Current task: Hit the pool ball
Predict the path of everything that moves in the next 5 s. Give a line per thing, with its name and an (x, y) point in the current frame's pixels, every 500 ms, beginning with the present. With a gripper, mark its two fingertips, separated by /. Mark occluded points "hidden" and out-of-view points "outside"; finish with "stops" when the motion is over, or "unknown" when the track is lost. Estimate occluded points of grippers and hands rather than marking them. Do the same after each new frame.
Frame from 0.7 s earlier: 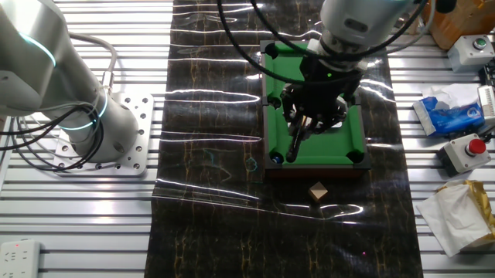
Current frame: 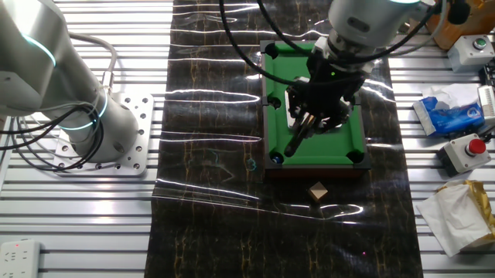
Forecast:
small wooden pool cue with black handle: (314, 109) (314, 105) (313, 101) (315, 97) (322, 91) (325, 87) (317, 96) (315, 98) (315, 98) (309, 98) (307, 98)
gripper: (299, 130)/(306, 134) (303, 120)/(310, 124) (299, 121)/(306, 124) (297, 119)/(304, 123) (308, 111)/(315, 115) (308, 110)/(314, 114) (298, 110)/(305, 114) (296, 110)/(303, 114) (295, 110)/(302, 114) (287, 109)/(293, 114) (287, 107)/(293, 112)

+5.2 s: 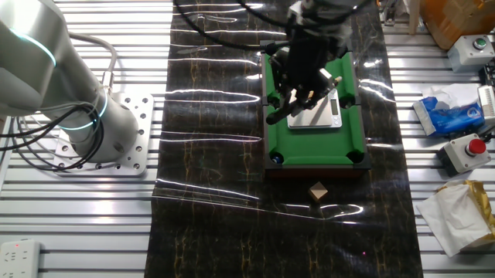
small wooden pool cue with black handle: (307, 98) (313, 97) (318, 98) (322, 99) (326, 100) (325, 105) (325, 110) (324, 117) (323, 120) stops
gripper: (285, 107)/(292, 111) (289, 106)/(295, 110) (302, 105)/(308, 109) (303, 107)/(310, 111) (303, 115)/(309, 119) (305, 119)/(311, 124) (302, 126)/(308, 131) (301, 134)/(307, 138) (302, 136)/(307, 141) (301, 136)/(309, 142) (295, 123)/(318, 140)

